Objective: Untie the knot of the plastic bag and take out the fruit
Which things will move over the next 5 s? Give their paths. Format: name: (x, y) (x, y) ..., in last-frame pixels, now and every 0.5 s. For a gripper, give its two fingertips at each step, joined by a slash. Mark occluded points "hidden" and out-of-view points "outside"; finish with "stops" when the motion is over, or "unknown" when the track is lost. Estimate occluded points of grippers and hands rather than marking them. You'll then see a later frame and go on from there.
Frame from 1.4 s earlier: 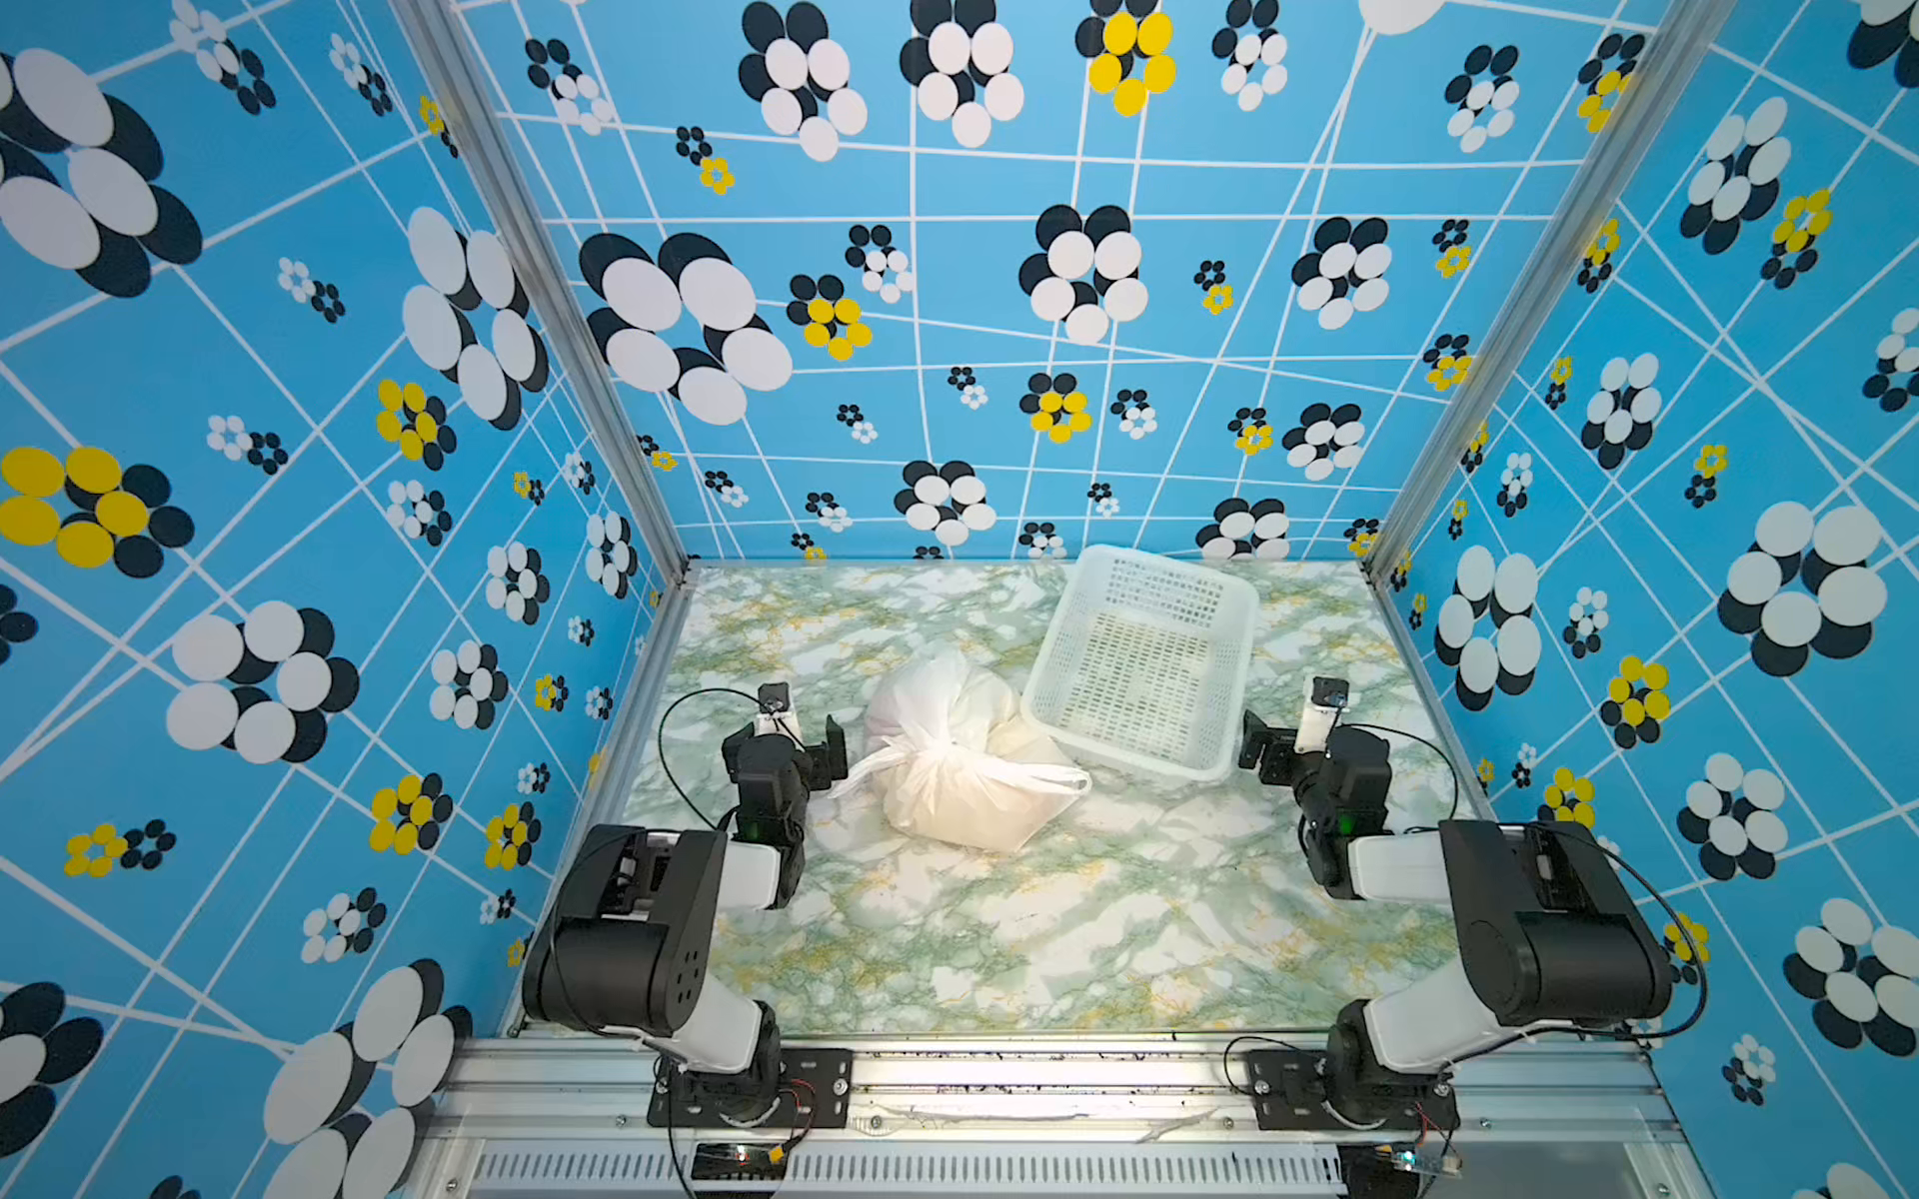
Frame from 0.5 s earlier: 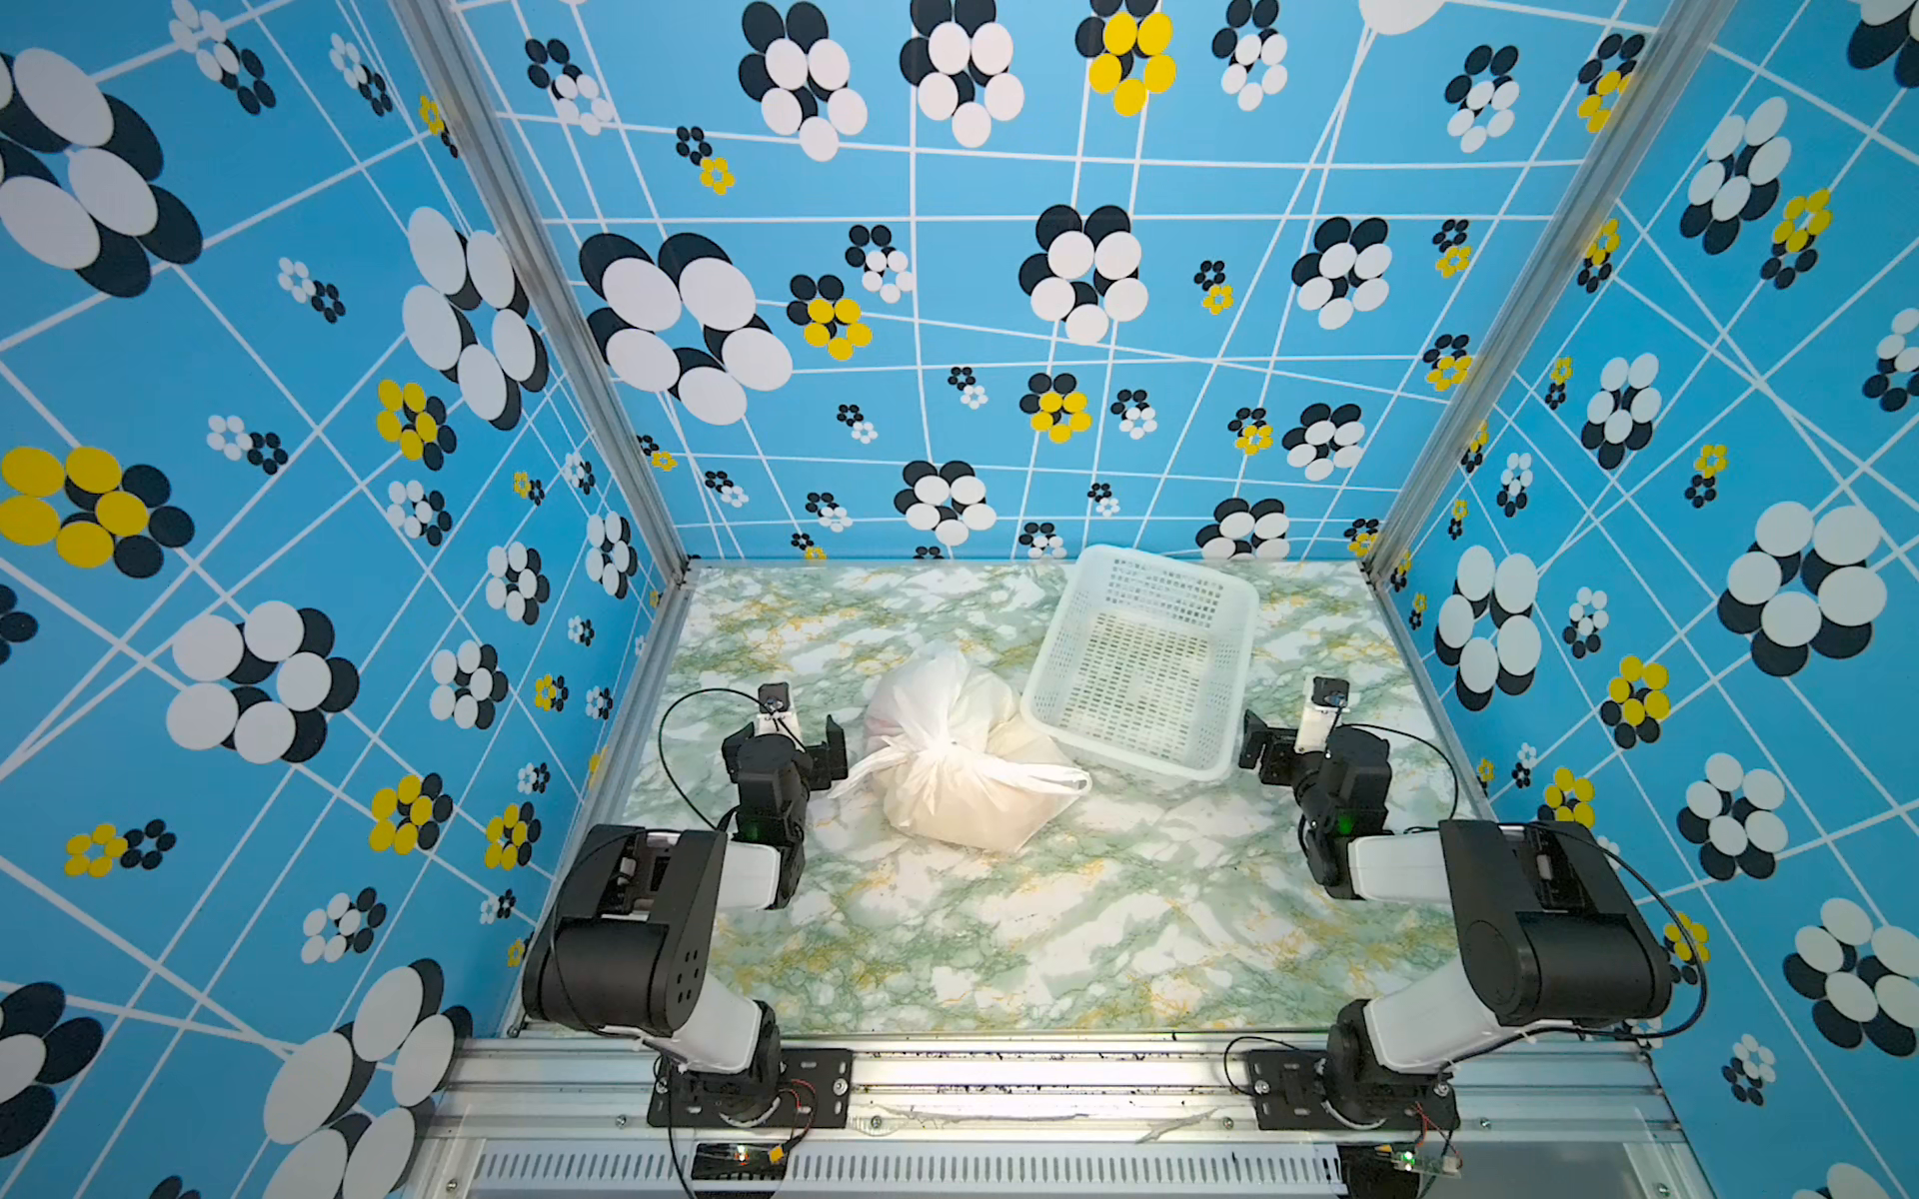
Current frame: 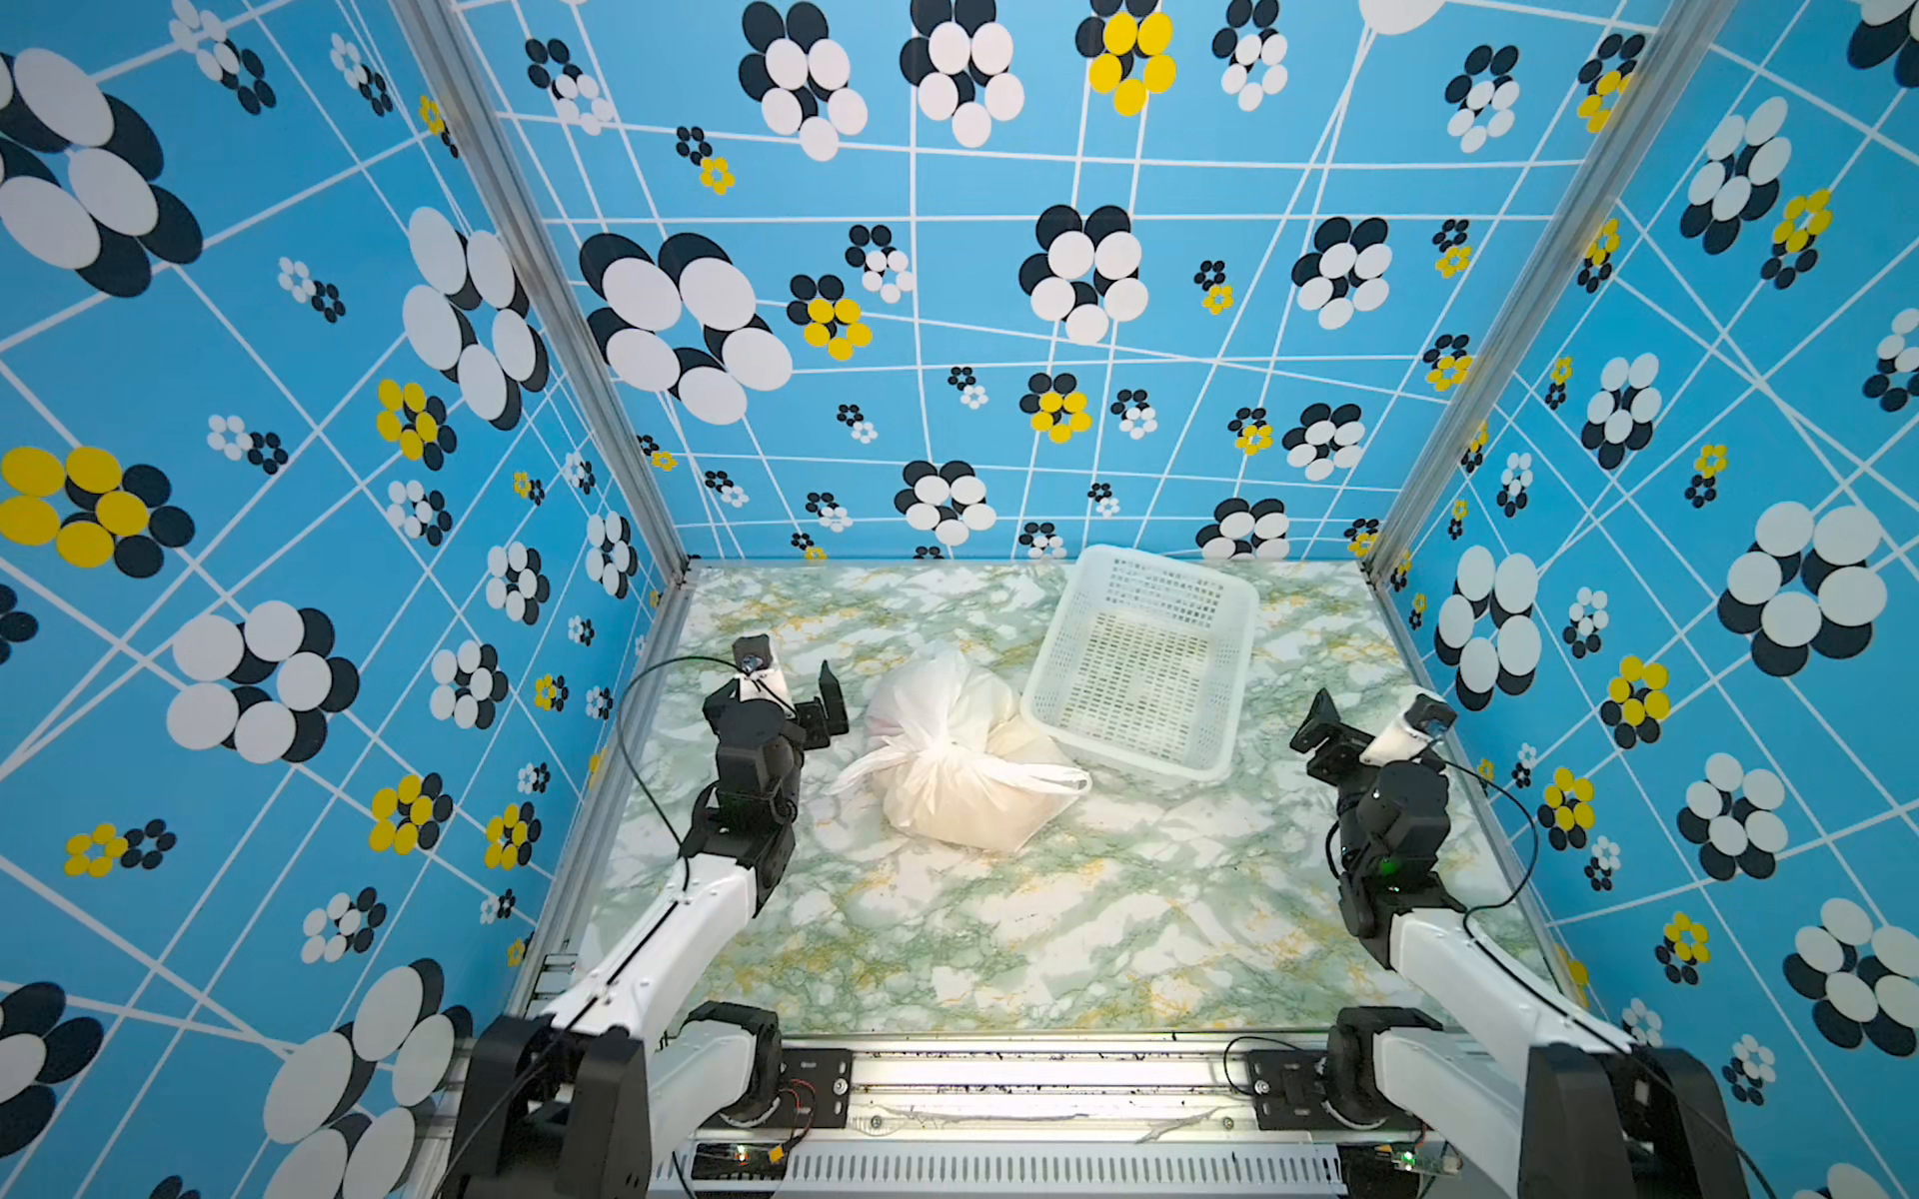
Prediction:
robot's left gripper: (745, 668)/(824, 661) (717, 722)/(786, 696) (805, 720)/(866, 704) (843, 717)/(899, 705) (867, 717)/(916, 706) (903, 725)/(939, 712) (907, 728)/(936, 718) (911, 719)/(911, 719) (820, 707)/(820, 707) (789, 725)/(789, 725) (788, 724)/(788, 724)
robot's right gripper: (1323, 693)/(1397, 725) (1279, 706)/(1336, 728) (1005, 735)/(1054, 705) (941, 800)/(984, 768) (962, 785)/(963, 785) (958, 797)/(959, 796) (940, 812)/(965, 790) (939, 793)/(940, 793) (981, 791)/(982, 790) (1033, 778)/(1033, 778) (1003, 781)/(1053, 752)

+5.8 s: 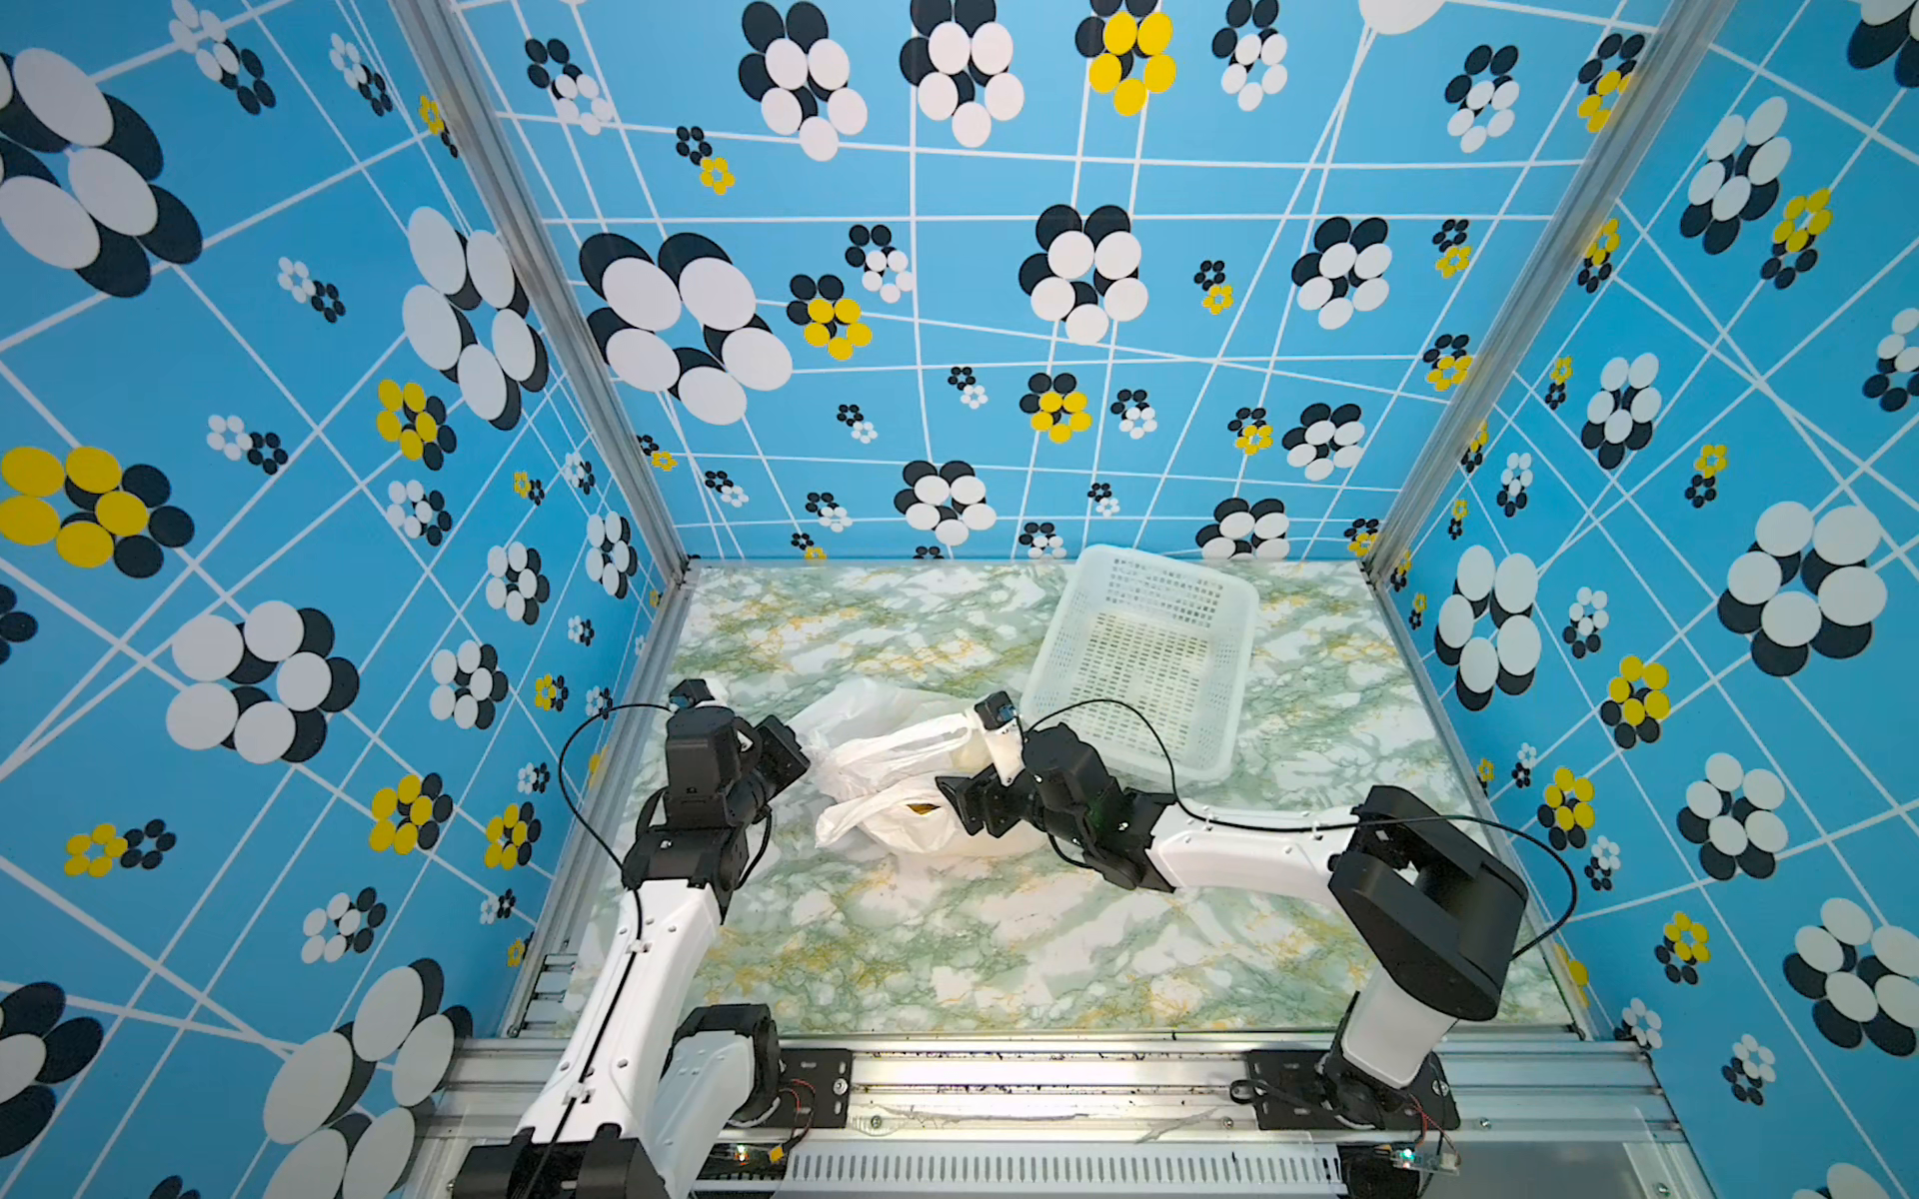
white plastic bag of fruit: (912, 770) (908, 770) (925, 767) (924, 770) (922, 775) (926, 770) (939, 746) (941, 752) (954, 761) stops
robot's left gripper: (788, 725)/(788, 725) (787, 725)/(787, 725) (786, 728)/(787, 727) (761, 728)/(812, 711) (818, 739)/(892, 757) (836, 755)/(906, 779) (858, 761)/(927, 797) (878, 753)/(949, 793) (852, 642)/(936, 671) (863, 652)/(941, 686) (856, 677)/(937, 715)
robot's right gripper: (938, 782)/(986, 747) (965, 777)/(973, 772) (1041, 777)/(1042, 777) (1022, 773)/(1062, 760) (977, 793)/(1031, 752) (996, 739)/(1009, 730) (1046, 706)/(1047, 706) (1049, 726)/(1050, 726) (1043, 749)/(1043, 749) stops

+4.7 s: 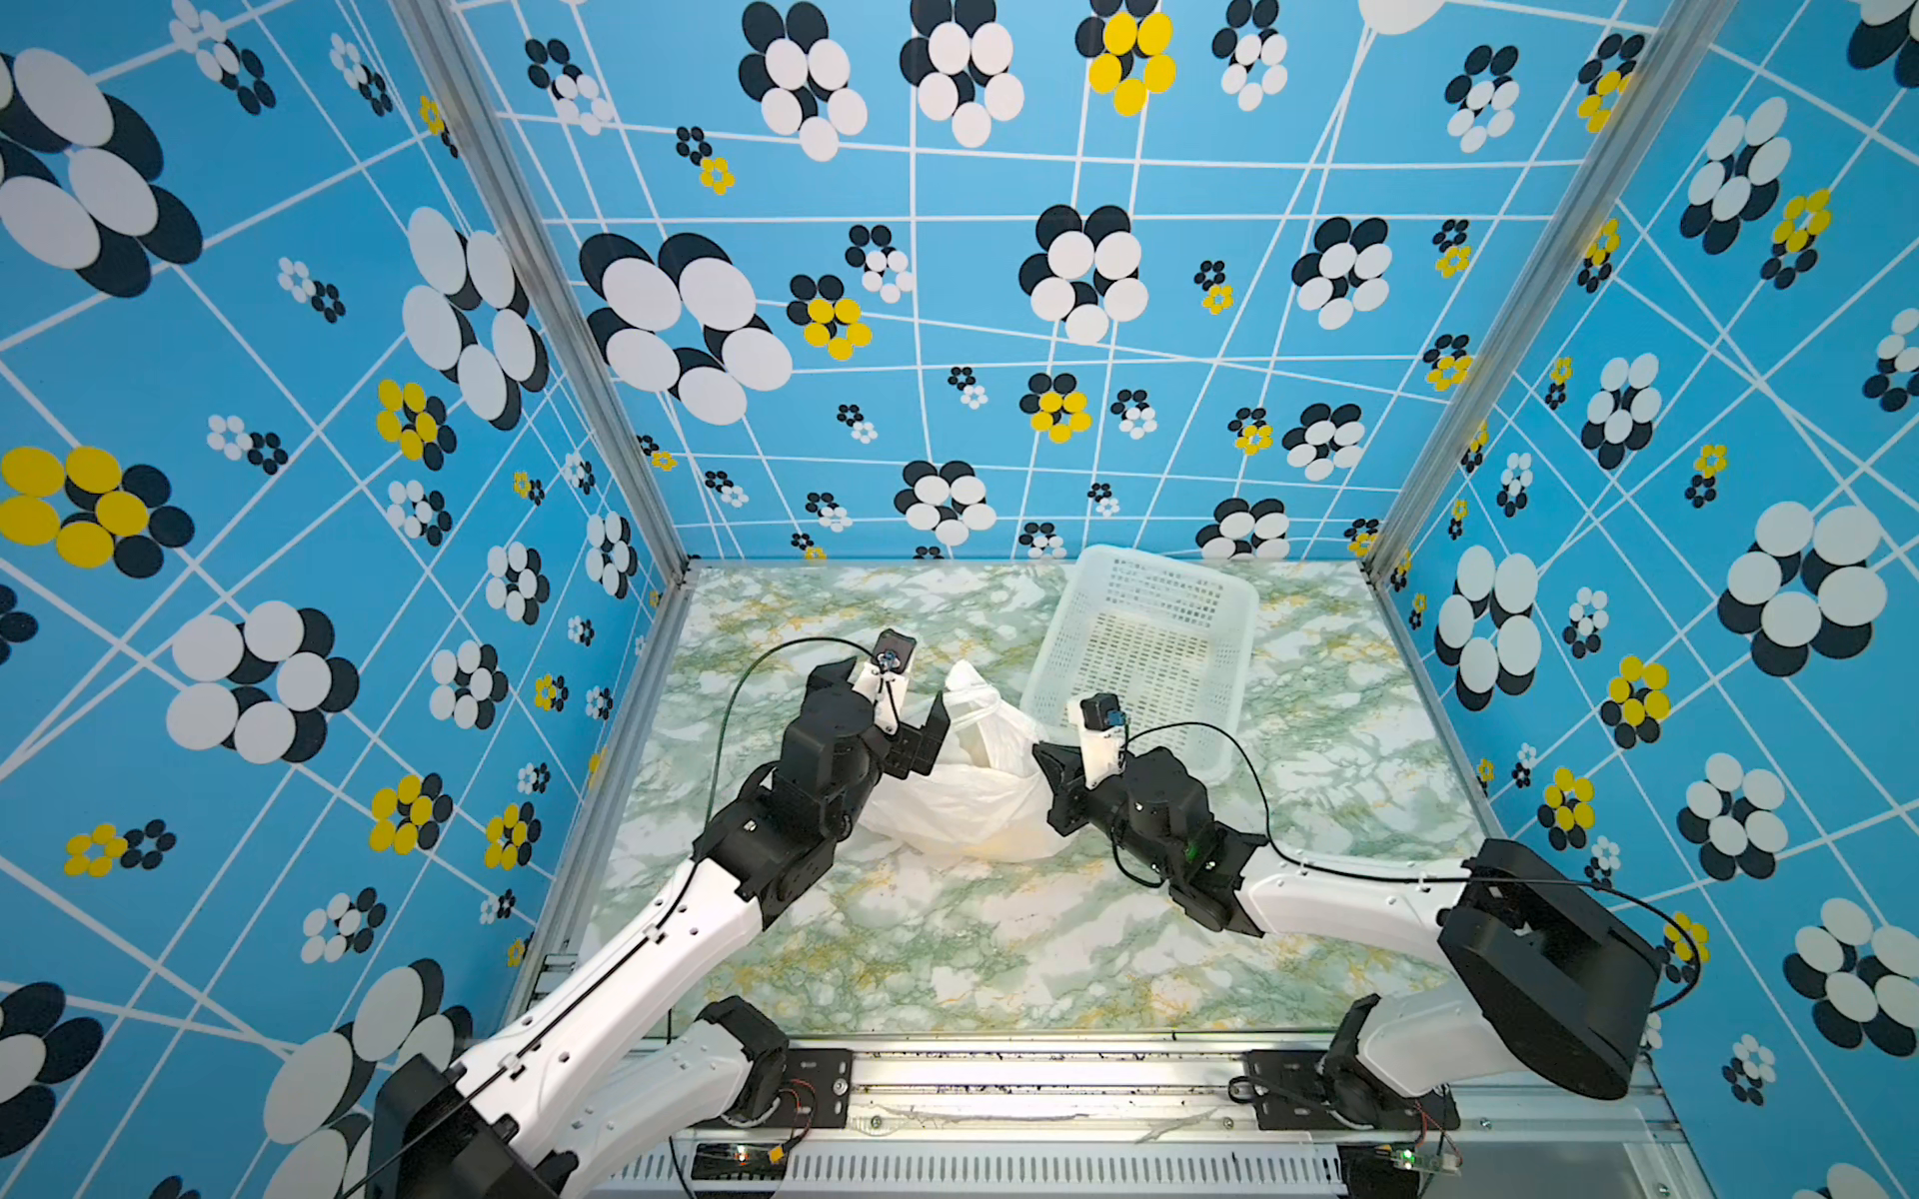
white plastic bag of fruit: (954, 767) (954, 770) (954, 765) (954, 761) (954, 764) (954, 764) (954, 764) (944, 753) (896, 696) (853, 628) (858, 647)
robot's left gripper: (859, 657)/(937, 691) (870, 686)/(947, 723) (884, 683)/(927, 702) (879, 669)/(879, 669) (859, 686)/(860, 686) (853, 686)/(854, 686) (851, 686)/(851, 686) (845, 686)/(845, 686) (739, 643)/(739, 643) (703, 529)/(703, 529) (780, 659)/(780, 659)
robot's right gripper: (1034, 749)/(1035, 749) (1030, 749)/(1031, 749) (1028, 750)/(1028, 750) (997, 745)/(1030, 728) (971, 706)/(1019, 686) (978, 700)/(1023, 682) (984, 692)/(1024, 675) (1014, 682)/(1016, 681) (1004, 600)/(1005, 600) (946, 413)/(946, 413) (948, 569)/(948, 569)

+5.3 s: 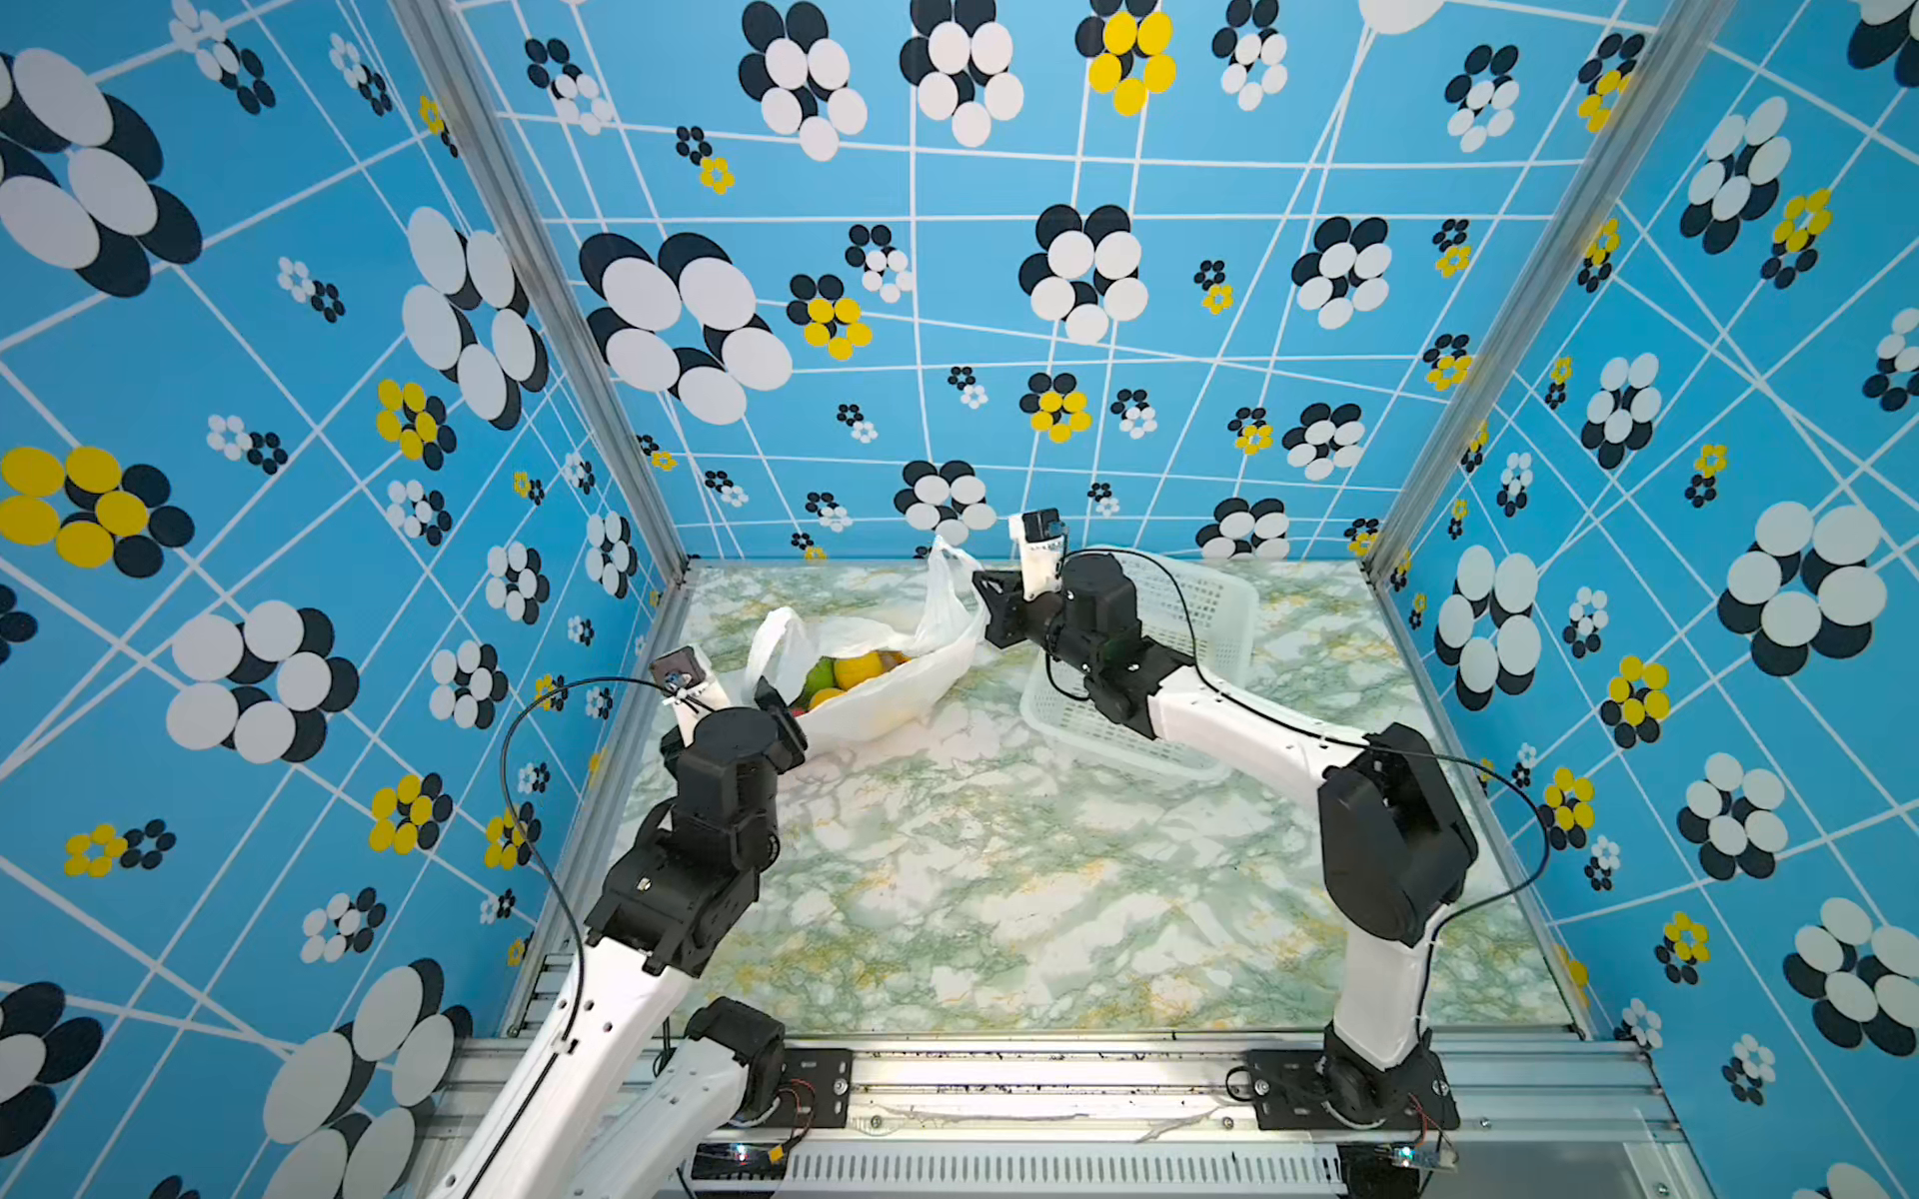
white plastic bag of fruit: (867, 674) (862, 685) (867, 694) (869, 697) (869, 701) (869, 703) (867, 703) (864, 704) (871, 715) (895, 734) (912, 745)
robot's left gripper: (708, 704)/(767, 680) (627, 665)/(701, 620) (630, 735)/(699, 659) (647, 748)/(723, 685) (726, 708)/(812, 680) (815, 670)/(901, 668) (803, 680)/(886, 681) (783, 683)/(871, 678) (805, 692)/(888, 692) (836, 691)/(916, 699) (899, 694)/(969, 720)
robot's right gripper: (974, 577)/(975, 577) (994, 623)/(994, 623) (986, 613)/(986, 613) (1002, 640)/(1007, 638) (995, 659)/(1019, 650) (1017, 664)/(1057, 648) (962, 720)/(1012, 675) (946, 720)/(999, 664) (974, 659)/(974, 658) (1018, 657)/(1019, 657) (1032, 663)/(1032, 663)

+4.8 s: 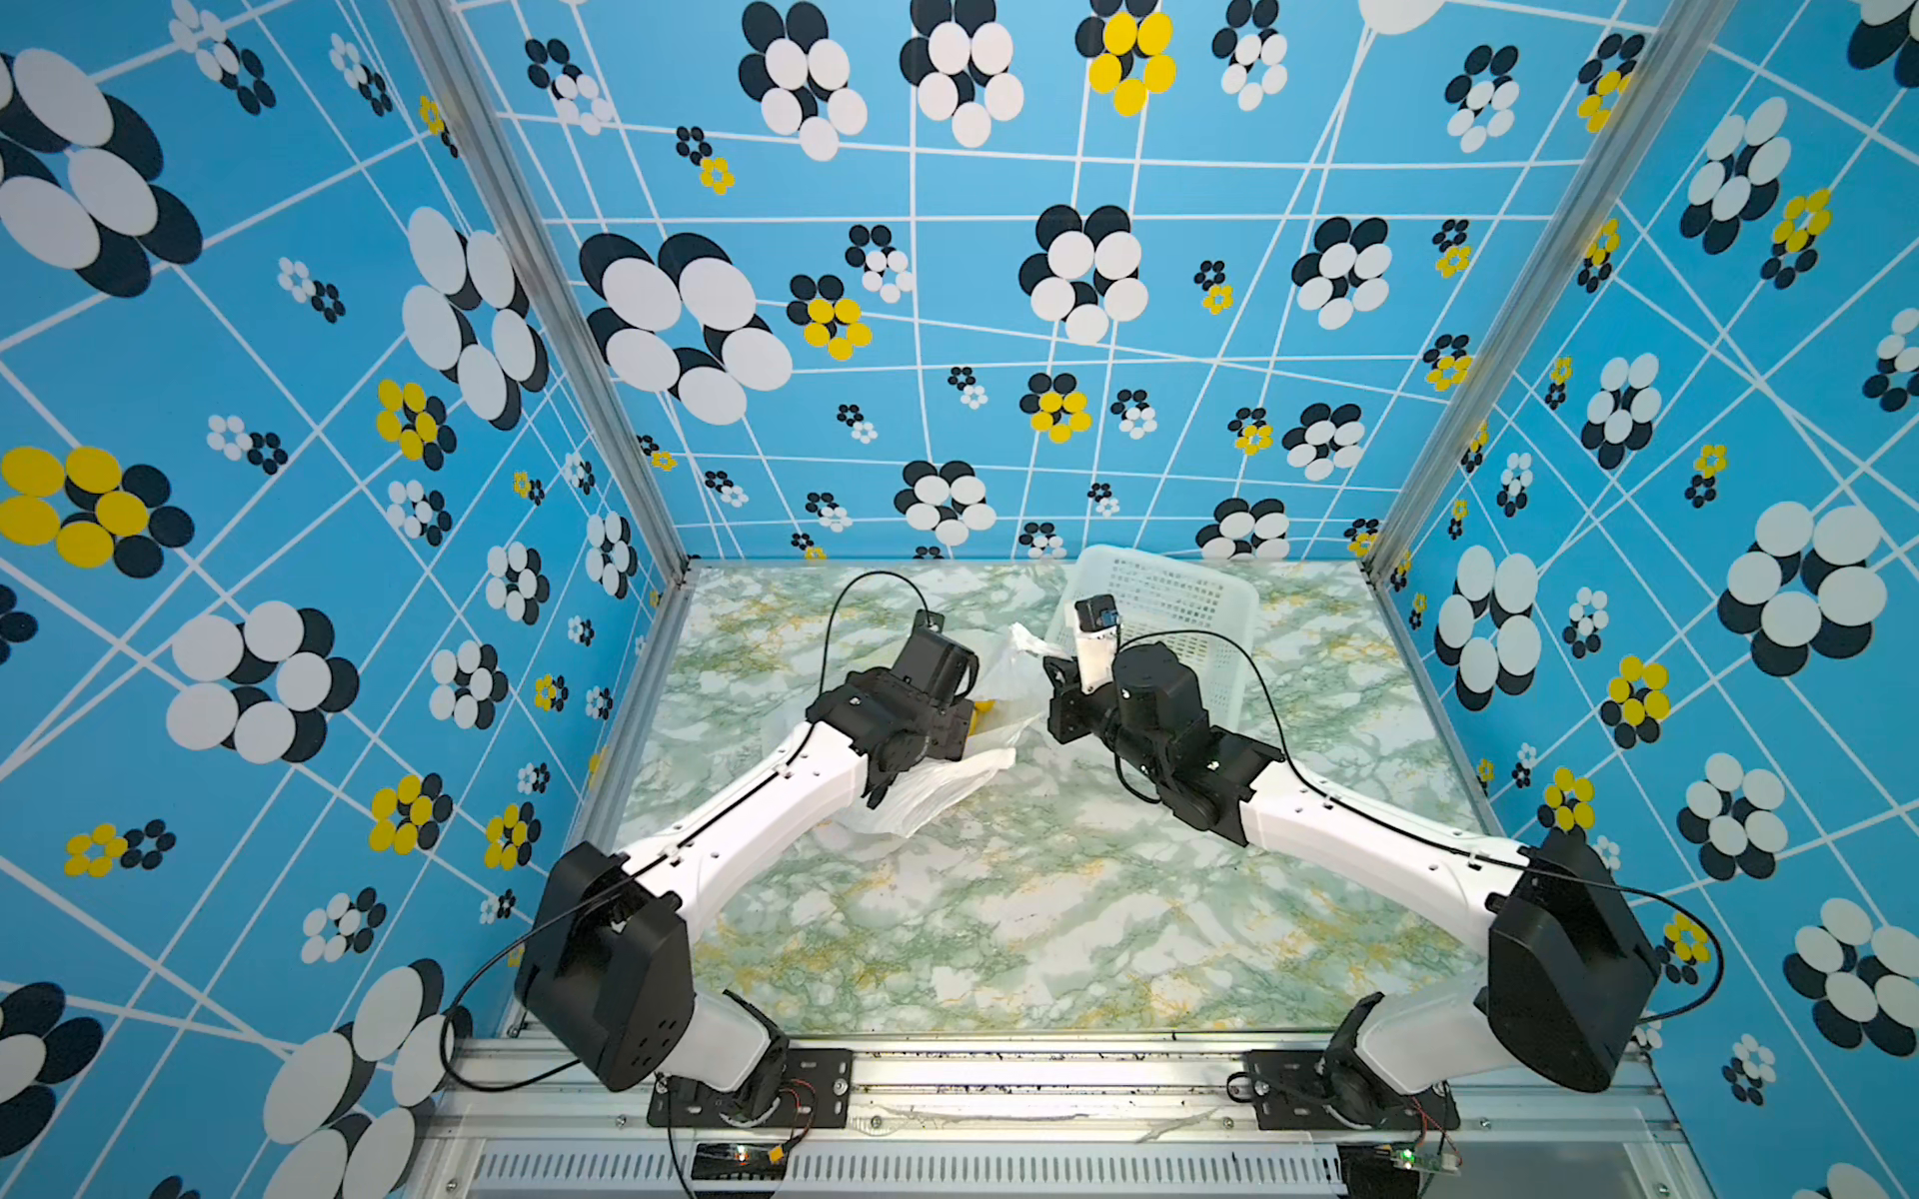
white plastic bag of fruit: (912, 743) (912, 746) (906, 740) (898, 745) (872, 709) (847, 627) (884, 677) (891, 689) (893, 692) (879, 695) (856, 679)
robot's left gripper: (872, 692)/(946, 710) (887, 695)/(952, 722) (842, 696)/(884, 704) (866, 664)/(866, 664) (835, 558)/(835, 558) (812, 505)/(812, 505) (888, 622)/(888, 622) (911, 600)/(911, 600) (906, 599)/(906, 599) (872, 591)/(872, 591) (844, 570)/(844, 570)
robot's right gripper: (1045, 662)/(1046, 661) (1022, 684)/(1022, 684) (1023, 677)/(1023, 677) (1007, 680)/(1029, 668) (995, 674)/(1039, 653) (986, 677)/(1019, 661) (972, 685)/(1004, 668) (974, 678)/(1022, 662) (972, 686)/(996, 672) (905, 748)/(905, 746) (854, 794)/(854, 793)

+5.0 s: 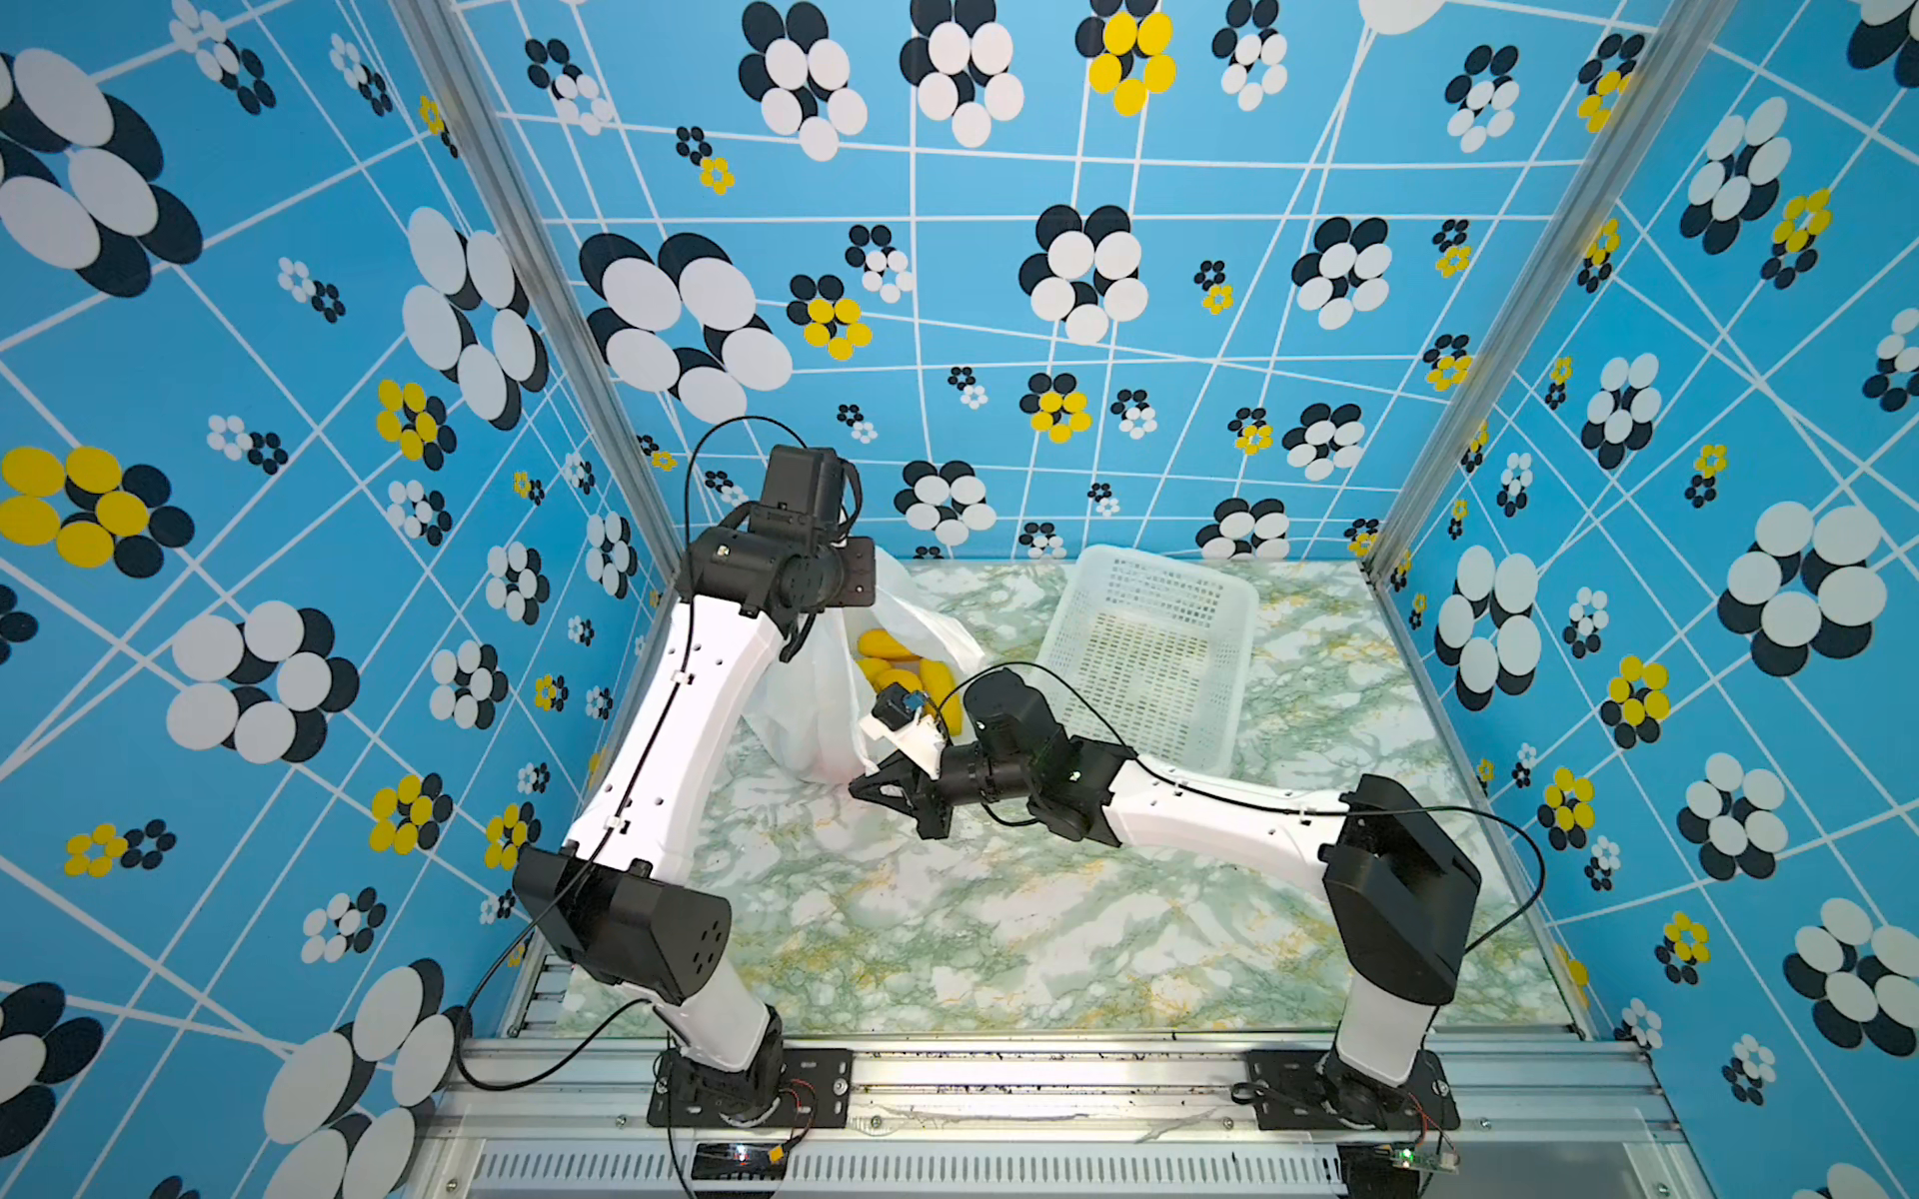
white plastic bag of fruit: (855, 677) (888, 707) (893, 701) (893, 704) (893, 713) (893, 714) (890, 723) (884, 725) (891, 722) (892, 717) (897, 701)
robot's left gripper: (843, 567)/(843, 567) (882, 592)/(882, 592) (882, 638)/(882, 638) (870, 620)/(870, 620) (876, 615)/(876, 615) stops
robot's right gripper: (851, 794)/(851, 793) (821, 818)/(822, 815) (793, 900)/(804, 856) (880, 888)/(895, 813) (949, 778)/(982, 722) (991, 728)/(1015, 697) (1002, 707)/(1014, 694) (971, 761)/(991, 736) (939, 749)/(955, 732) (885, 701)/(910, 689) (931, 691)/(984, 674)

